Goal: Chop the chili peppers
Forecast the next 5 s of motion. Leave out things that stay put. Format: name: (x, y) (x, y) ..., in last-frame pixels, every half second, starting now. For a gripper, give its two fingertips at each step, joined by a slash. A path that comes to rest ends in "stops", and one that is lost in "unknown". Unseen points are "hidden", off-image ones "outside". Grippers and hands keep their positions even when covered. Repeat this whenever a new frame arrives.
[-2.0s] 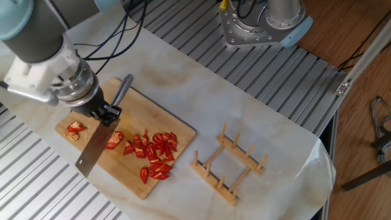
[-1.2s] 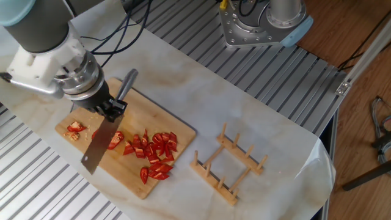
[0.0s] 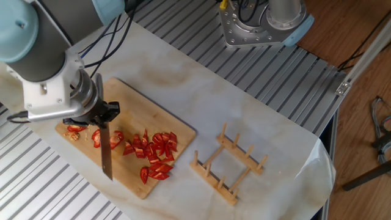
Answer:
steel cleaver knife: (104, 130) (105, 129) (106, 129) (107, 129) (108, 130) (109, 130) (110, 128) (110, 129) (110, 131) (111, 134) (112, 143)
gripper: (105, 125)/(104, 125) (105, 126)/(104, 126) (105, 126)/(105, 126) (107, 125)/(107, 126) (107, 127)/(107, 127) (109, 128)/(109, 128) (109, 125)/(109, 125) (110, 125)/(109, 125) (108, 123)/(107, 123) (111, 131)/(111, 131) (114, 143)/(113, 143)

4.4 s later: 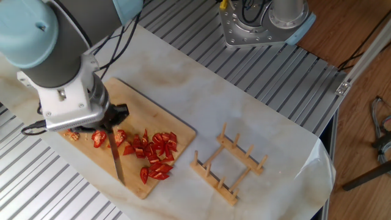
steel cleaver knife: (111, 133) (112, 142) (114, 150) (112, 152) (109, 148) (106, 142) (107, 129) (109, 120) stops
gripper: (110, 128)/(110, 128) (113, 141)/(113, 142) (115, 149)/(115, 149) (115, 151)/(114, 151) (112, 149)/(111, 149) (107, 142)/(106, 142) (108, 124)/(108, 124) (109, 118)/(109, 118) stops

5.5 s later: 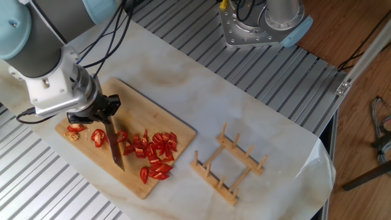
steel cleaver knife: (109, 124) (109, 128) (109, 132) (109, 135) (109, 137) (109, 136) (107, 136) (101, 142) (93, 153) (93, 157) (98, 156)
gripper: (110, 122)/(109, 122) (110, 124)/(109, 124) (109, 127)/(108, 127) (108, 132)/(108, 132) (107, 133)/(107, 133) (107, 130)/(107, 130) (111, 129)/(111, 129) (104, 136)/(103, 136) (97, 145)/(96, 145) (97, 150)/(97, 150) (104, 148)/(103, 148)

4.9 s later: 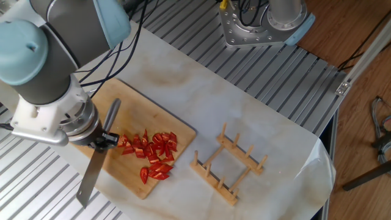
steel cleaver knife: (97, 156) (102, 155) (102, 153) (103, 152) (103, 150) (107, 152) (105, 148) (98, 136) (92, 122) (89, 115) (88, 119)
seeded red chili piece: (121, 141) (122, 141) (123, 141) (125, 141) (126, 142) (128, 143) stops
gripper: (102, 149)/(101, 149) (108, 147)/(107, 147) (100, 145)/(99, 145) (104, 143)/(103, 143) (110, 143)/(109, 143) (115, 144)/(115, 144) (114, 141)/(114, 141) (104, 128)/(103, 128) (91, 115)/(91, 115) (89, 108)/(89, 108) (86, 113)/(85, 113)

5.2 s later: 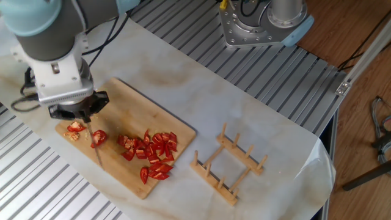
steel cleaver knife: (87, 120) (90, 121) (86, 124) (87, 125) (89, 128) (90, 131) (92, 133) (92, 134) stops
gripper: (88, 118)/(87, 118) (93, 120)/(92, 120) (87, 123)/(87, 124) (89, 125)/(89, 125) (91, 126)/(90, 127) (91, 129)/(90, 129) (90, 132)/(90, 132) (91, 134)/(90, 134) (91, 134)/(90, 134) (91, 133)/(90, 134) (95, 134)/(95, 135)

